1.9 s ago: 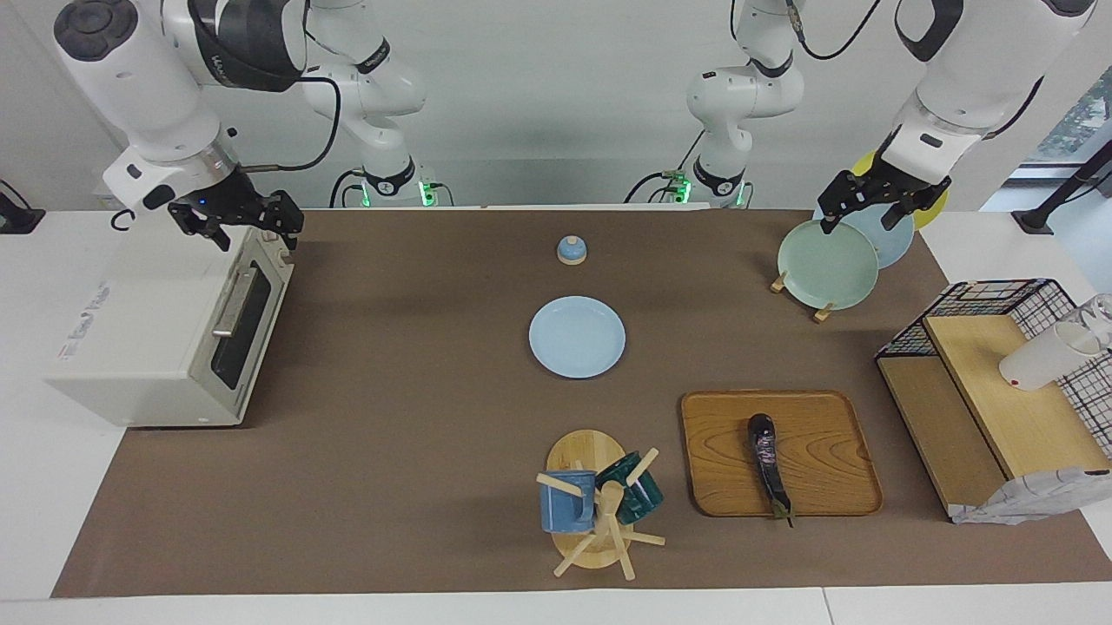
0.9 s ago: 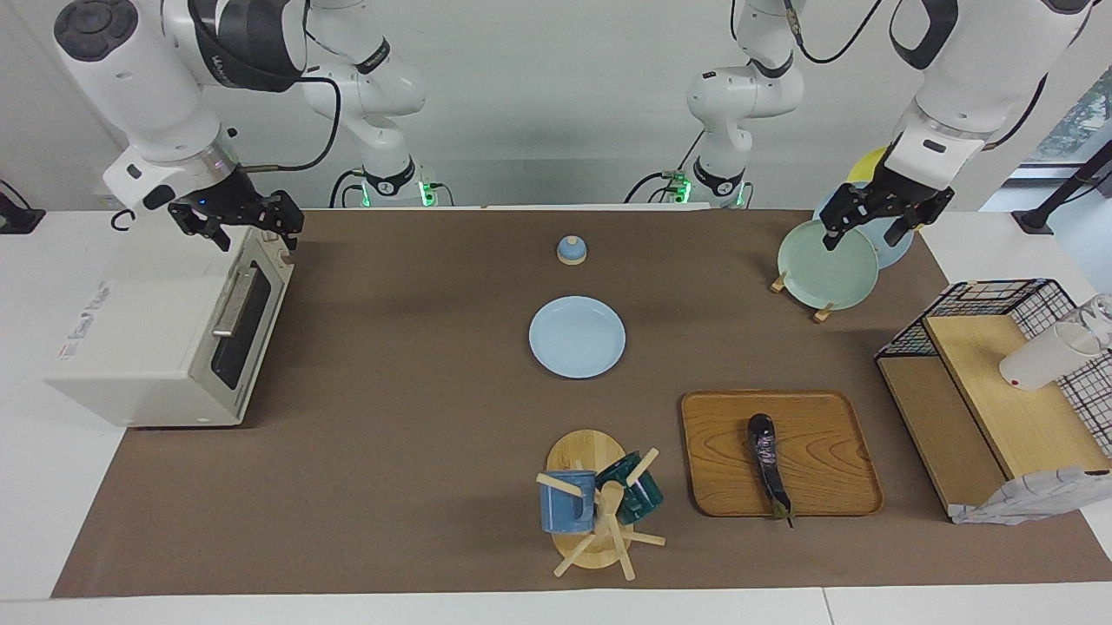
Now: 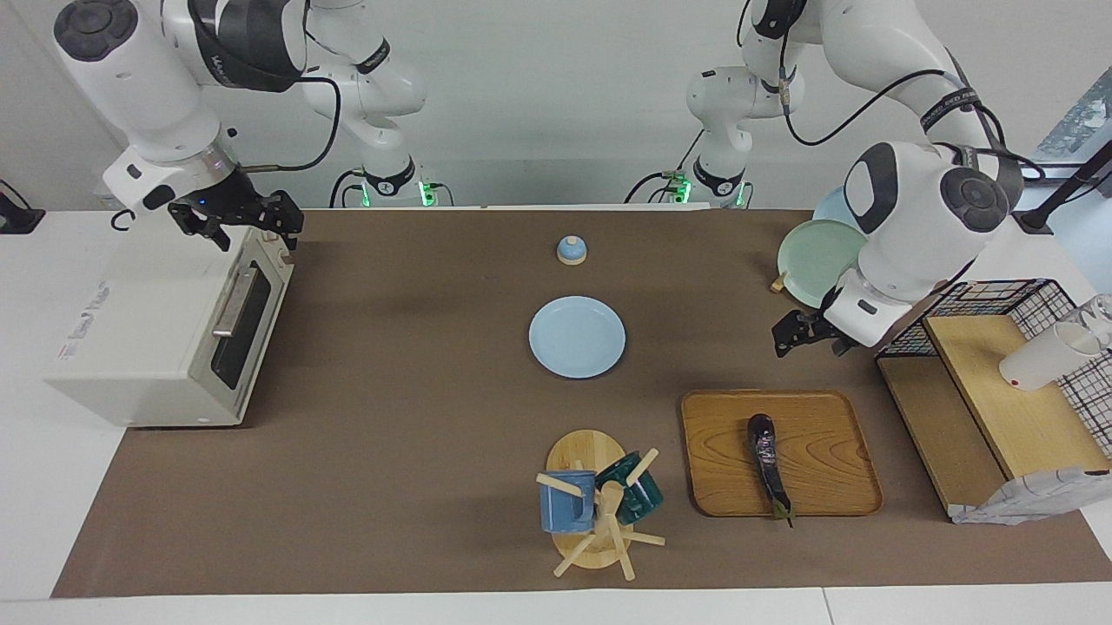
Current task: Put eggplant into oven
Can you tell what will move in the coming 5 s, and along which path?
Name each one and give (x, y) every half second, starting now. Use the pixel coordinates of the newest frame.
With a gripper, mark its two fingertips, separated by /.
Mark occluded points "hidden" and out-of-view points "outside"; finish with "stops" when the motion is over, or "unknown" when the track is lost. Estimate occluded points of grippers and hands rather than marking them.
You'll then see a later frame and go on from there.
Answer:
dark purple eggplant: (768, 465) (768, 465) (768, 465) (768, 465) (772, 461) (771, 415) (718, 340) (633, 309) (602, 329) (582, 341) (579, 341)
oven door with glass window: (250, 325) (250, 325) (250, 325) (250, 325) (250, 325) (250, 325) (250, 325) (253, 326) (267, 334) (281, 341) (292, 347)
robot's left gripper: (784, 354)/(836, 352) (744, 411)/(794, 412) (744, 439)/(795, 441) (741, 439)/(790, 442) (752, 440)/(775, 441) (761, 387)/(785, 388) (697, 296)/(720, 297) (604, 283)/(626, 283) (571, 305)/(592, 306) (565, 324)/(585, 324) (558, 322)/(585, 323)
robot's right gripper: (228, 246)/(290, 245) (228, 246)/(290, 245) (233, 255)/(292, 253) (263, 268)/(273, 268) (246, 282)/(246, 282) (240, 287)/(240, 287) (241, 288)/(242, 288) (246, 289)/(247, 289) (298, 311)/(299, 311) (326, 327)/(326, 327) (339, 337)/(339, 337)

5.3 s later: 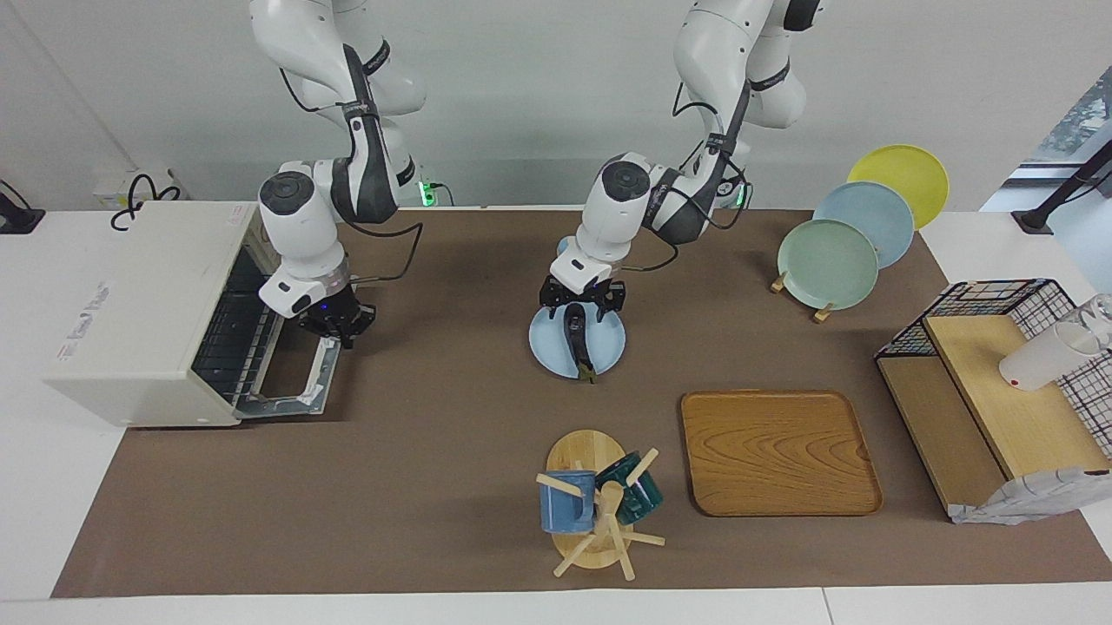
robot's left gripper: (552, 319)/(595, 321) (652, 321)/(701, 323) (753, 300)/(808, 301) (784, 247)/(839, 247) (802, 218)/(860, 217) (794, 244)/(851, 243) stops
robot's right gripper: (347, 346)/(347, 346) (355, 355)/(355, 355) (403, 352)/(407, 351) (501, 295)/(524, 293) (605, 299)/(637, 298) (620, 311)/(639, 309) (605, 324)/(623, 323) (604, 333)/(622, 331) (609, 333)/(628, 330) (611, 330)/(629, 327) (610, 329)/(618, 327)

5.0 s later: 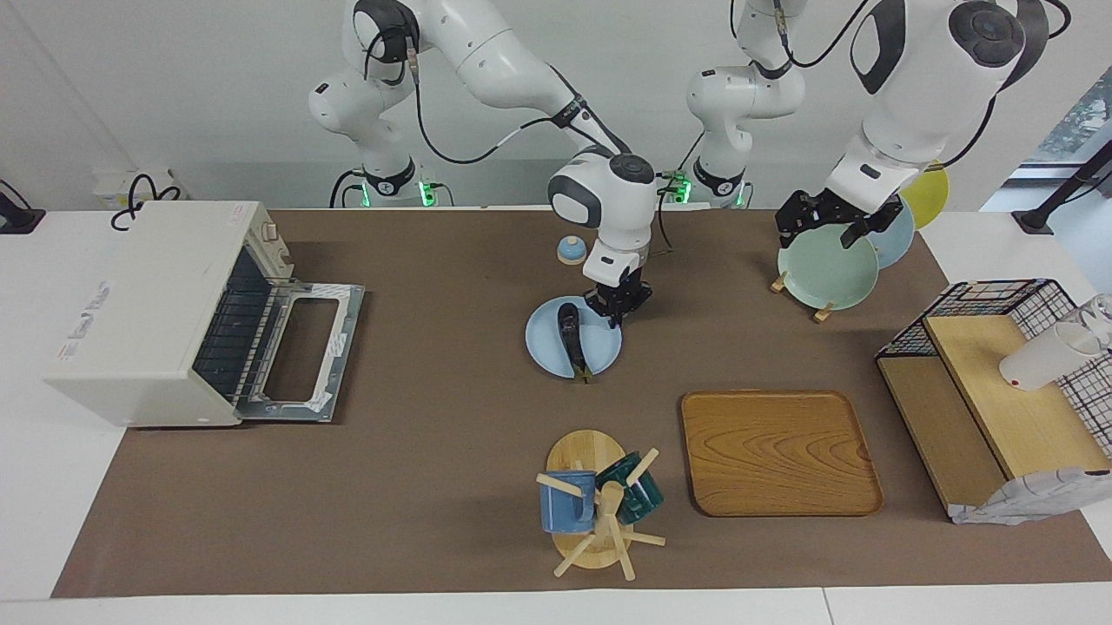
dark purple eggplant: (572, 340) (543, 326) (467, 322) (348, 314) (268, 322) (236, 329) stops
light blue plate: (573, 337) (546, 324) (469, 319) (352, 313) (274, 319) (241, 326) stops
robot's right gripper: (611, 328)/(617, 327) (591, 316)/(592, 315) (517, 319)/(519, 319) (404, 306)/(406, 306) (322, 307)/(323, 307) (293, 316)/(295, 316) (293, 316)/(299, 316) (288, 315)/(310, 311) (362, 339)/(362, 339) (366, 352)/(366, 352) (358, 354)/(359, 354)

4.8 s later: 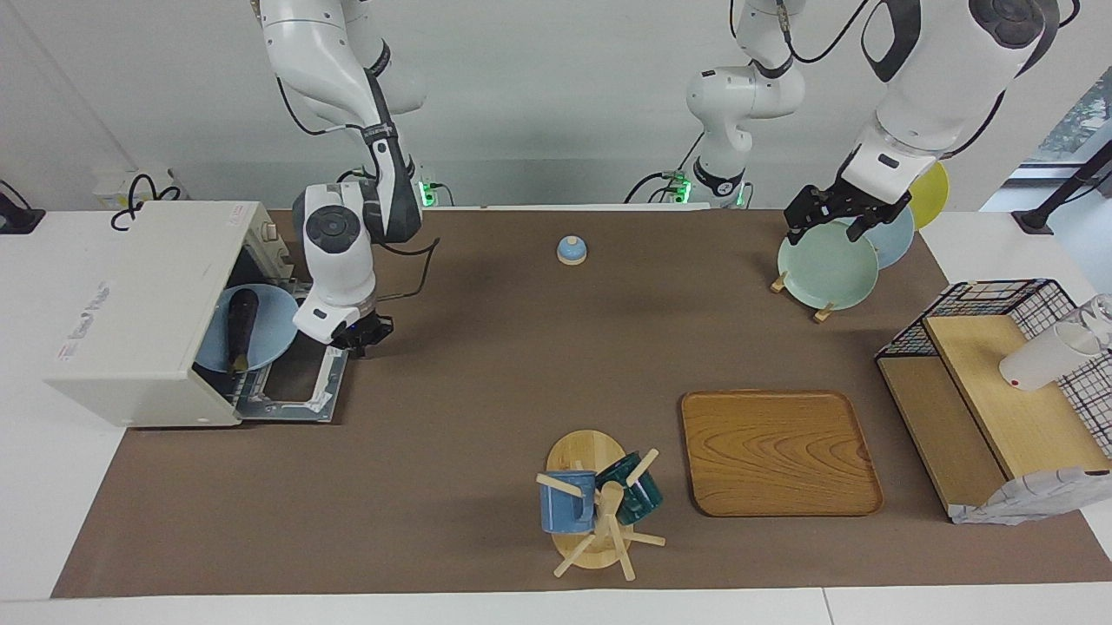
light blue plate: (245, 328) (245, 328) (245, 328) (227, 322) (211, 321) stops
oven door with glass window: (302, 351) (302, 351) (302, 351) (284, 341) (261, 329) (245, 325) stops
robot's right gripper: (359, 354)/(360, 354) (353, 355)/(354, 355) (352, 353)/(353, 353) (322, 333)/(323, 333) (271, 313)/(271, 313) (256, 291)/(257, 291) (266, 271)/(280, 268) (241, 267)/(303, 257) (239, 264)/(302, 254) stops

